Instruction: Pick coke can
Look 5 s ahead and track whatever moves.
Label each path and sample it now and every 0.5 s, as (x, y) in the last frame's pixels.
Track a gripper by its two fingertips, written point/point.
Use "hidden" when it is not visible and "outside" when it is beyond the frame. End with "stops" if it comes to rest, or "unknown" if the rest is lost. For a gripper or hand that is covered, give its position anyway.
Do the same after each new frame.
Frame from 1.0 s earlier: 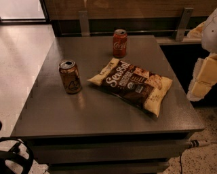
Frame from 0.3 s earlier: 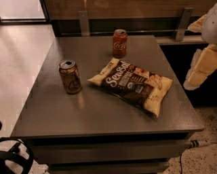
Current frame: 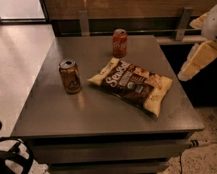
robot gripper with yellow fingers: (182, 77)/(191, 24) (166, 71)/(187, 27) (155, 58)/(180, 22) (146, 48)/(174, 17) (140, 48)/(167, 17) (129, 49)/(153, 21) (122, 50)/(145, 25) (117, 50)/(140, 28) (113, 50)/(134, 30) (112, 47)/(125, 35) (113, 45)/(119, 38)

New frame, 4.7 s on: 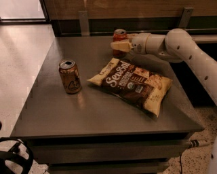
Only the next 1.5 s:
red Coca-Cola can: (120, 43) (119, 44) (118, 44) (117, 40)
robot gripper with yellow fingers: (112, 46)/(121, 37) (113, 45)/(118, 38) (112, 45)/(116, 39) (111, 41)/(115, 34)

